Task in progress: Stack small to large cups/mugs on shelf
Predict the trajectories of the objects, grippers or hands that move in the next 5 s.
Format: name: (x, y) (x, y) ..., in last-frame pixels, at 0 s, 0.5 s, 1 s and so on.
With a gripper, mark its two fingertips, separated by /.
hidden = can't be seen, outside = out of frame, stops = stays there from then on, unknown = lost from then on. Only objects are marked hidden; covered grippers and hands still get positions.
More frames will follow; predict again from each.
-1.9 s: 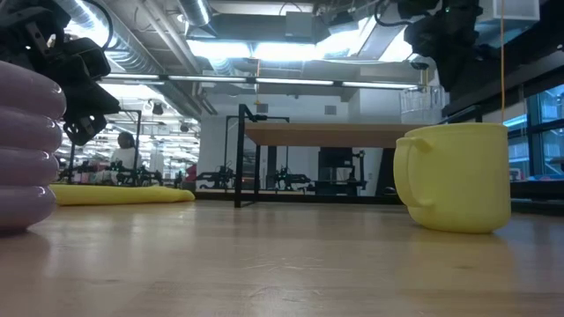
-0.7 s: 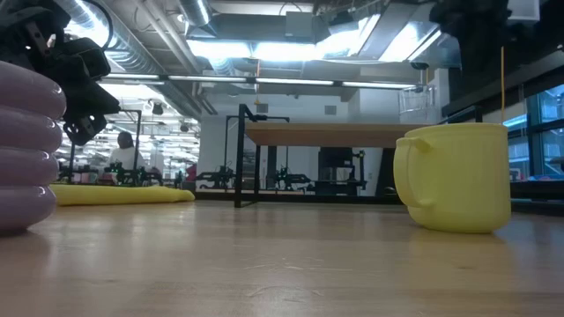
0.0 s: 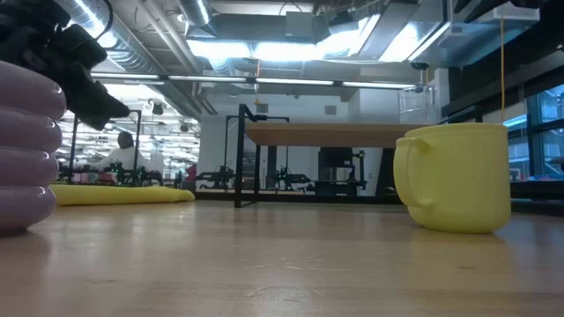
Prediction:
yellow mug: (455, 178) (455, 178) (455, 178) (455, 178) (455, 178) (455, 178) (462, 177) (460, 166) (433, 134) (368, 58) (366, 57)
robot's left gripper: (128, 113)/(126, 112) (147, 81)/(146, 79) (152, 27)/(151, 23) (152, 29)/(151, 25) (153, 43)/(152, 39) (154, 45)/(153, 41) (154, 45)/(153, 42) (155, 50)/(154, 47) (157, 55)/(156, 52) (158, 61)/(157, 58) (158, 62)/(158, 59)
robot's right gripper: (455, 14)/(465, 23) (479, 25)/(490, 36) (478, 44)/(489, 57) (469, 34)/(476, 49) (485, 82)/(496, 93) (479, 125)/(502, 130) (485, 160)/(511, 166) (496, 163)/(502, 165) (449, 134)/(450, 134) (376, 60)/(376, 61) (370, 56)/(370, 56)

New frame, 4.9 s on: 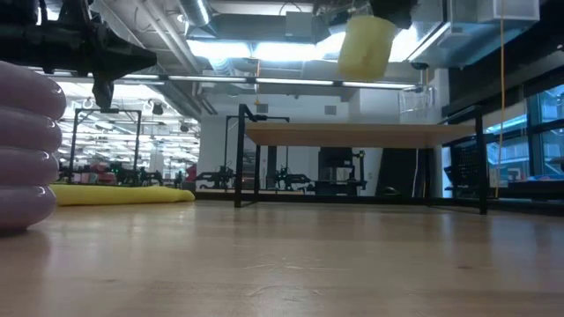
yellow mug: (367, 48) (361, 90) (368, 91) (370, 93) (372, 96) (374, 98) (376, 101) stops
robot's right gripper: (370, 50)/(370, 51) (364, 87)/(364, 87) (368, 90)/(368, 90) (372, 99)/(372, 99) (374, 98)/(374, 99) (371, 100)/(371, 101) (373, 104)/(373, 105) (378, 104)/(379, 105) (377, 103)/(380, 106) (377, 103)/(380, 106) (380, 87)/(385, 92)

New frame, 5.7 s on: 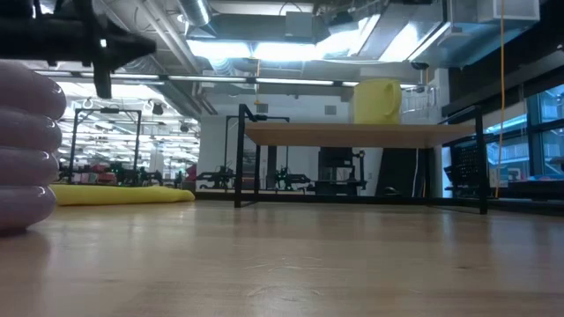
lilac ribbed mug: (16, 146) (16, 146) (16, 146) (16, 146) (13, 146) (9, 146) (5, 146) (4, 146) (7, 147) (63, 106) (138, 66)
robot's left gripper: (159, 48)/(158, 45) (155, 29)/(154, 25) (116, 12)/(115, 10) (23, 13)/(20, 10) outside (25, 98)/(13, 86) (41, 67)/(21, 53) (22, 109)/outside (35, 131)/(13, 127) (42, 128)/(37, 126) (174, 55)/(174, 53)
robot's right gripper: outside/(391, 3) outside outside outside/(363, 10) outside outside outside outside outside outside outside

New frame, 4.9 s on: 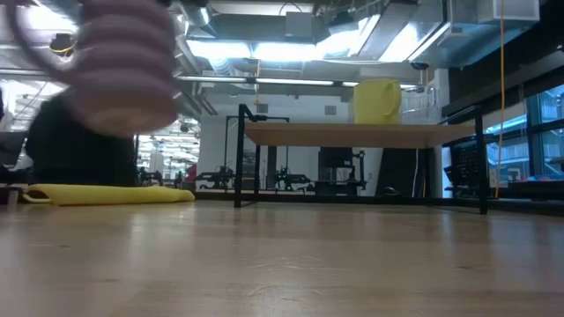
lilac ribbed mug: (118, 65) (218, 67) (317, 70) (300, 95) (297, 97) (300, 98) stops
robot's left gripper: (148, 71)/(147, 69) (276, 24)/(276, 23) (303, 67)/(304, 67) (292, 93)/(293, 92) (287, 95)/(288, 94) (293, 93)/(294, 92) (300, 89)/(301, 87) stops
robot's right gripper: outside outside/(505, 10) (484, 16)/(494, 30) (455, 25)/(470, 39) (448, 25)/(463, 39) stops

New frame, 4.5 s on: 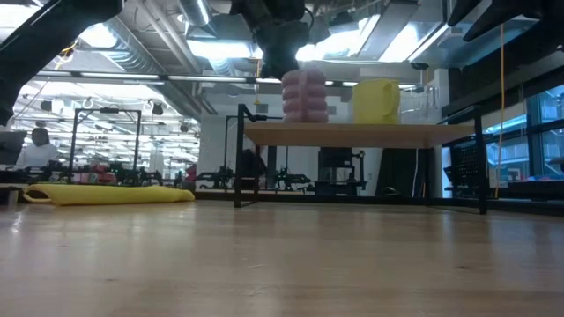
lilac ribbed mug: (305, 98) (303, 98) (298, 99) (300, 99) (300, 99) (301, 99) (306, 99) (307, 99) (310, 99) (315, 99) (319, 99)
robot's left gripper: (296, 91)/(298, 88) (296, 91)/(299, 89) (290, 90)/(293, 87) (296, 83)/(299, 80) (274, 83)/(277, 81) (279, 84)/(281, 80) (267, 81)/(271, 77) (275, 92)/(278, 87) (286, 92)/(289, 86) (289, 103)/(292, 98) (289, 105)/(293, 100)
robot's right gripper: (451, 27)/(466, 41) (452, 28)/(466, 41) (458, 32)/(472, 45) (460, 35)/(475, 47) (462, 36)/(476, 47) (468, 38)/(482, 49) (474, 42)/(488, 52) (471, 40)/(486, 51) stops

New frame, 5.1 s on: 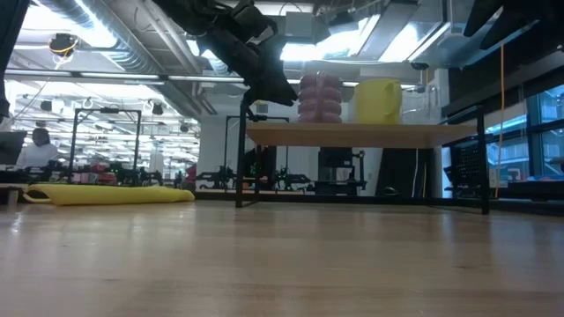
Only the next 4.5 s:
robot's left gripper: (291, 105)/(294, 101) (288, 111)/(291, 106) (286, 81)/(289, 76) (257, 2)/outside (230, 0)/outside (225, 24)/(229, 13) (230, 33)/(233, 23) (226, 39)/(229, 30) (216, 50)/(218, 42) (203, 78)/(206, 70)
robot's right gripper: (469, 38)/(483, 49) (470, 38)/(485, 49) (548, 20)/(561, 39) outside outside outside outside outside outside (511, 87)/(512, 88)

